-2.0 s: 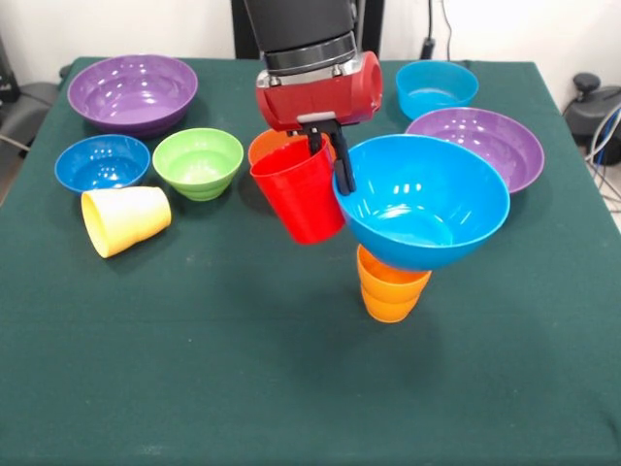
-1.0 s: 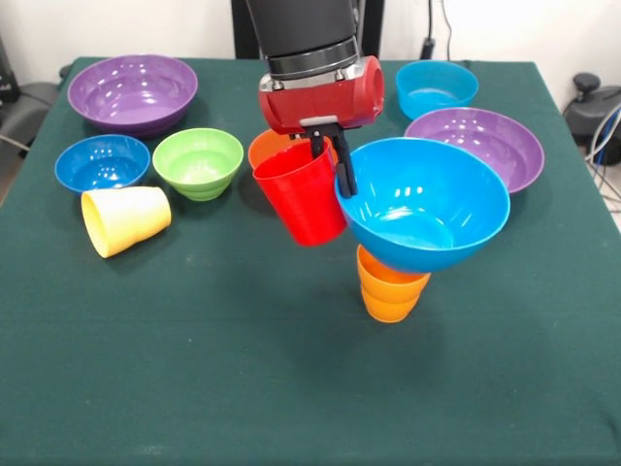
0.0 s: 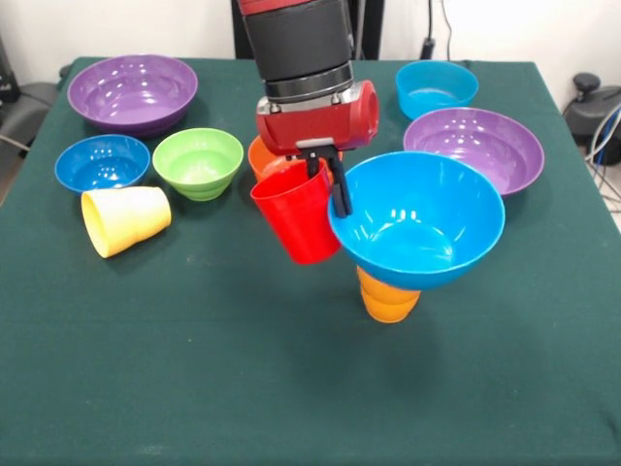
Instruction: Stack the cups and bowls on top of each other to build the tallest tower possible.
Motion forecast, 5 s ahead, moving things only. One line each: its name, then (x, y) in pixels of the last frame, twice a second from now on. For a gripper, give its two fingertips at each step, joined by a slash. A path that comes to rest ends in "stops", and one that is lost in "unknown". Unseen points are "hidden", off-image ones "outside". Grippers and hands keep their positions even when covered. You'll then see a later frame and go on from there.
large blue bowl: (416, 219) (408, 236) (407, 245) (407, 246) (406, 246) (402, 246) (396, 247) (394, 249) (398, 251) (407, 253) (414, 249)
red cup: (298, 211) (287, 225) (283, 233) (283, 234) (283, 234) (278, 233) (274, 233) (272, 234) (274, 237) (279, 241) (286, 238)
gripper: (337, 217)/(337, 217) (329, 230)/(328, 230) (326, 237)/(326, 238) (326, 238)/(326, 238) (326, 237)/(326, 237) (322, 236)/(321, 236) (315, 238)/(315, 238) (314, 239)/(313, 239) (313, 241)/(313, 241) (324, 244)/(323, 244) (331, 241)/(331, 241)

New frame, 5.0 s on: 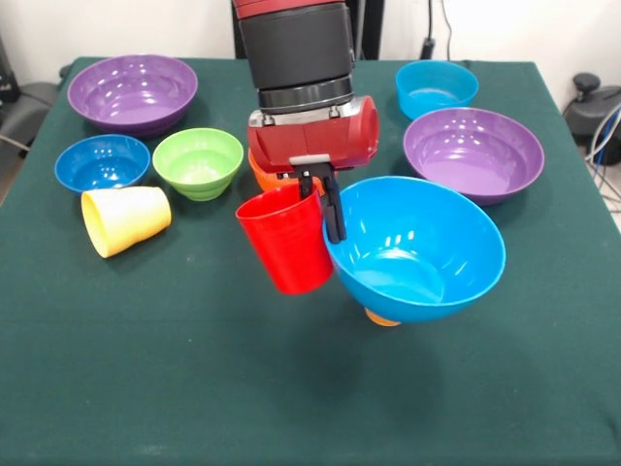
large blue bowl: (414, 249) (409, 245) (393, 238) (391, 233) (391, 228) (397, 218) (402, 209) stops
red cup: (286, 238) (280, 233) (265, 227) (266, 222) (264, 217) (273, 209) (279, 200) stops
gripper: (331, 240)/(330, 240) (324, 235)/(323, 235) (310, 230)/(309, 230) (310, 224)/(309, 224) (309, 219)/(308, 219) (317, 211)/(317, 211) (323, 203)/(322, 203) stops

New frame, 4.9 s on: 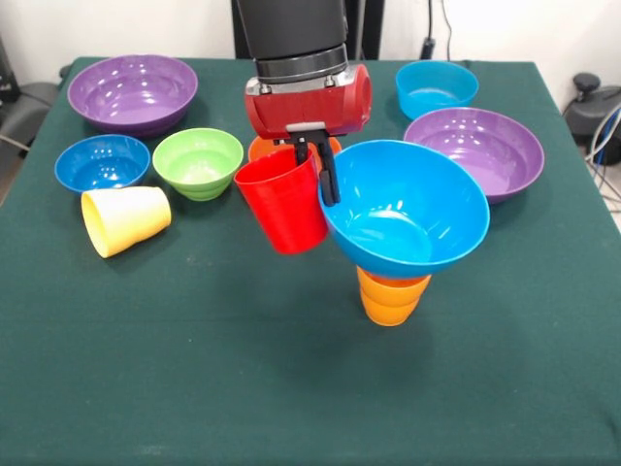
red cup: (283, 201) (280, 200) (280, 200) (288, 234) (257, 296) (254, 338) (264, 368) (270, 382) (268, 377) (264, 370) (263, 367)
gripper: (326, 203)/(325, 203) (324, 203)/(323, 203) (324, 203)/(323, 203) (343, 202)/(303, 204) (344, 202)/(302, 204) (344, 202)/(302, 204) (335, 180)/(290, 183) (324, 133)/(273, 136) (294, 41)/(238, 45) outside (34, 5)/outside

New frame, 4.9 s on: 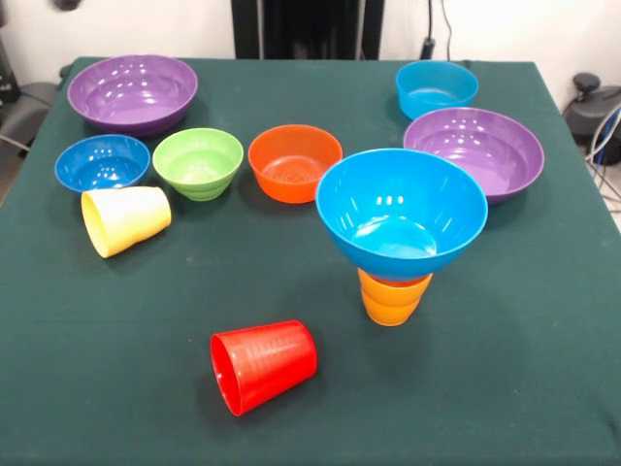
gripper: (38, 3)/outside (6, 87)/outside (128, 160)/(56, 159) (166, 169)/(87, 169) (109, 149)/(33, 153) (112, 141)/(36, 145) outside outside outside outside outside

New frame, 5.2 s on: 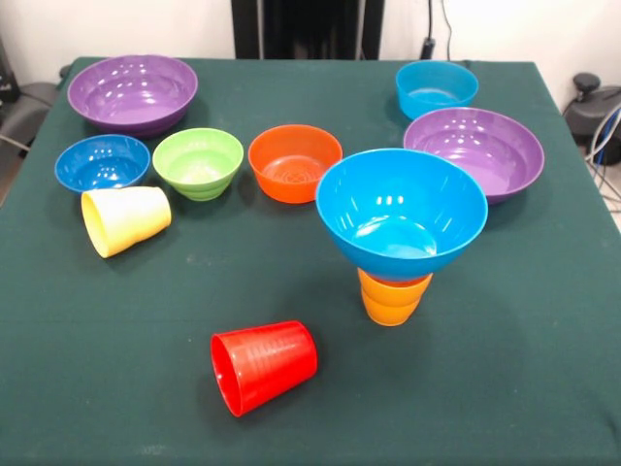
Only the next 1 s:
gripper: outside outside (174, 79)/(113, 80)

